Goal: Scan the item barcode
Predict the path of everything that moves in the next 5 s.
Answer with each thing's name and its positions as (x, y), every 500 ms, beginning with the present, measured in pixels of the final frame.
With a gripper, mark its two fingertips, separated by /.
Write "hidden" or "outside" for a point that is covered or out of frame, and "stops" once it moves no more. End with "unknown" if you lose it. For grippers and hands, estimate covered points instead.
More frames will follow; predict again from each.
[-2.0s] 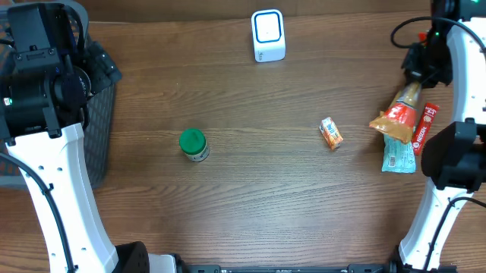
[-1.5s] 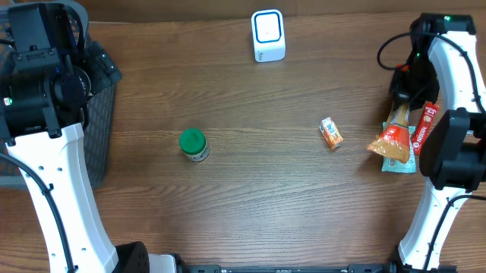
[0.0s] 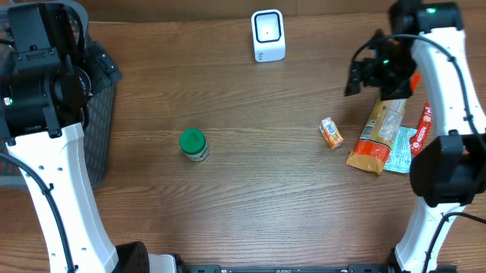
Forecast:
small orange tissue pack: (331, 133) (331, 133) hidden hidden hidden (309, 136) (307, 133) (305, 131) (296, 131) (282, 131) (283, 129)
robot's right gripper: (348, 98)/(382, 99) (329, 124)/(361, 122) (292, 145)/(319, 142) (290, 147)/(317, 145) (321, 139)/(321, 139) (327, 133)/(327, 133) (321, 126)/(321, 126) (319, 127)/(321, 127) (309, 125)/(310, 125) (283, 127)/(285, 127) (296, 118)/(305, 119)

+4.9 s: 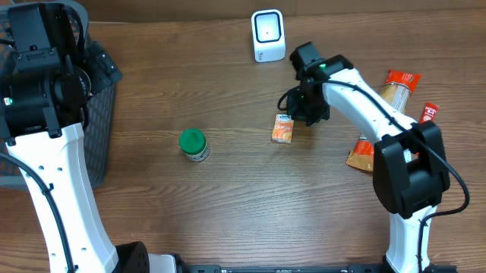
small orange tissue pack: (283, 129) (283, 129) (283, 130) (285, 123) (288, 116) (306, 60) hidden hidden hidden hidden (267, 17)
robot's right gripper: (296, 119)/(303, 119) (292, 118)/(301, 119) (289, 129)/(296, 130) (287, 130)/(296, 131) (295, 135)/(295, 135) (315, 73)/(315, 73) (321, 2)/(321, 2) (291, 17)/(291, 17) (286, 17)/(286, 17) (273, 27)/(274, 27) (272, 18)/(272, 18)

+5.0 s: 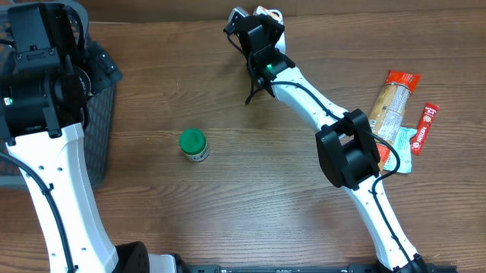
small orange tissue pack: (267, 17) (316, 54) (366, 91) (397, 117) (428, 143) (434, 149) stops
robot's right gripper: (272, 18)/(272, 18) (300, 26)/(300, 26) (377, 86)/(378, 86) (411, 131)/(411, 131) (399, 128)/(429, 133) (342, 118)/(369, 125) (231, 117)/(257, 111) (181, 138)/(213, 119) (176, 139)/(208, 122) (190, 147)/(220, 131) (226, 139)/(257, 125)

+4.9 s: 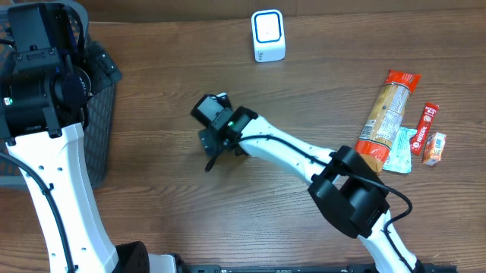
small jar with green lid: hidden hidden (248, 121) (248, 121) (248, 121) (249, 122) (255, 123) (258, 124) (258, 124) (262, 125) (268, 136)
robot's right gripper: (217, 141)/(248, 126) (241, 129)/(273, 117) (229, 118)/(262, 104) (232, 120)/(265, 108) (236, 121)/(267, 109) (241, 119)/(265, 110) (257, 132)/(281, 122) (246, 123)/(279, 109) (247, 118)/(273, 108) (257, 122)/(277, 114) (263, 134)/(284, 126)

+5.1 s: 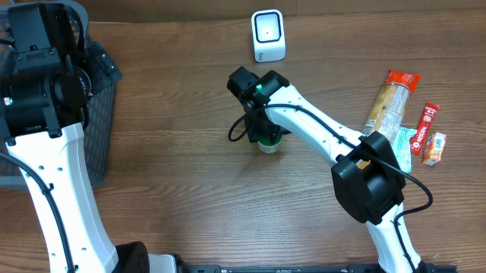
small jar with green lid: (269, 139) (269, 144) (269, 150) (270, 152) (270, 152) (270, 152) (270, 152) (270, 152) (271, 150) (267, 132) (256, 94)
robot's right gripper: (263, 139)/(284, 131) (264, 148)/(286, 142) (258, 152)/(286, 145) (252, 151)/(287, 142) (257, 156)/(287, 148) (261, 156)/(290, 147) (258, 158)/(292, 149) (261, 158)/(286, 152) (265, 157)/(287, 152) (258, 134)/(281, 128) (242, 95)/(265, 87)

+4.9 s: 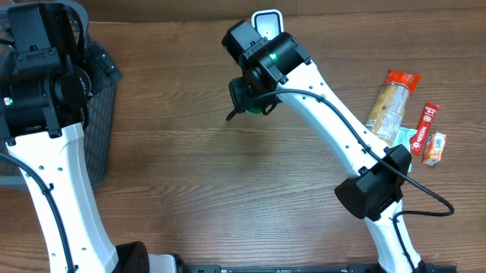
small jar with green lid: (257, 101) (253, 65) (250, 30) hidden hidden hidden hidden (326, 89) (333, 108) (339, 123) (339, 123)
robot's right gripper: (244, 104)/(267, 96) (257, 45)/(281, 42) (245, 22)/(266, 21) (247, 6)/(268, 5) (257, 8)/(278, 8) (259, 7)/(280, 7) (270, 15)/(293, 14) (317, 82)/(342, 79) (328, 128)/(354, 126) (325, 123)/(363, 119) (338, 93)/(379, 92)

